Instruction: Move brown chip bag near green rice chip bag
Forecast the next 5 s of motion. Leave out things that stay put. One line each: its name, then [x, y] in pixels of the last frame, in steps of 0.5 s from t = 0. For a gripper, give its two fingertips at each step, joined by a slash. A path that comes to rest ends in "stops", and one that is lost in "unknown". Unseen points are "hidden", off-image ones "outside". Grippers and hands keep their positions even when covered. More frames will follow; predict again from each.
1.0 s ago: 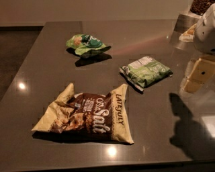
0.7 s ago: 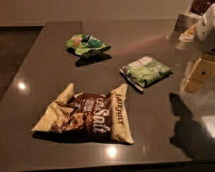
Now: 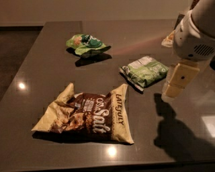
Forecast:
brown chip bag: [87, 116] [87, 116] [87, 116] [87, 116] [87, 116] [87, 116] [87, 116] [86, 113] [83, 107] [76, 92] [75, 76]
robot gripper: [167, 100]/[163, 44] [149, 104]/[147, 50] [133, 109]/[132, 55] [119, 121]/[120, 67] [107, 133]/[110, 80] [103, 140]/[107, 88] [101, 140]/[105, 91] [100, 131]/[103, 101] [97, 118]/[98, 103] [92, 93]/[93, 85] [88, 75]/[89, 68]

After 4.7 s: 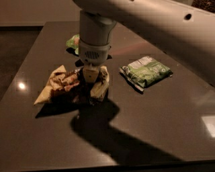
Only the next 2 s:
brown chip bag: [75, 86] [74, 70] [75, 60] [77, 56] [80, 62]
robot gripper: [90, 86]/[91, 79] [87, 69]/[88, 63] [86, 59]/[87, 53] [85, 54]/[88, 45] [84, 58]/[89, 38]

